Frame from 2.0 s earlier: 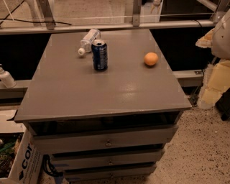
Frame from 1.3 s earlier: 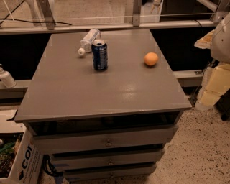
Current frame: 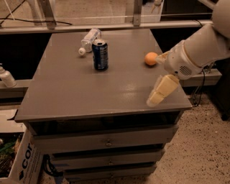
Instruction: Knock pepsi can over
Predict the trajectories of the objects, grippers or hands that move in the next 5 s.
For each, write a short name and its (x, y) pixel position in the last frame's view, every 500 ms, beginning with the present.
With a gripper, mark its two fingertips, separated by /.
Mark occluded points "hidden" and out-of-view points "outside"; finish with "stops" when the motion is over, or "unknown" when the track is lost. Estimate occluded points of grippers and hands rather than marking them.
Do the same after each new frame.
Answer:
robot gripper: (150, 103)/(156, 59) (144, 103)/(150, 62) (140, 102)/(146, 63) (138, 102)/(144, 63) (129, 98)/(137, 60) (118, 91)/(129, 55) (107, 84)/(120, 51) (104, 84)/(118, 51) (99, 81)/(112, 50) (93, 78)/(106, 49) (90, 74)/(101, 49)

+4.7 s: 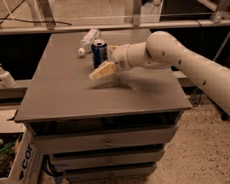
blue pepsi can: (100, 55) (97, 54) (93, 53) (90, 50) (89, 49) (92, 52) (101, 56) (109, 54) (113, 49) (112, 47) (112, 55)
robot gripper: (91, 77)/(104, 49) (90, 72)/(100, 49) (88, 66)/(95, 50) (85, 60)/(91, 48) (86, 59)/(91, 47) (92, 63)/(95, 49) (101, 67)/(103, 52) (110, 65)/(111, 51) (114, 60)/(115, 46) (115, 58)/(115, 44) (117, 65)/(115, 51)

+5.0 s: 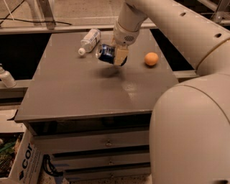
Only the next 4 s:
blue pepsi can: (112, 55) (111, 61) (112, 64) (113, 65) (112, 66) (112, 65) stops
robot gripper: (117, 65)/(115, 51) (118, 69)/(115, 55) (119, 72)/(116, 57) (120, 73)/(116, 58) (123, 75)/(110, 49) (125, 75)/(111, 44) (126, 75)/(117, 42) (127, 74)/(126, 43) (131, 73)/(135, 44)

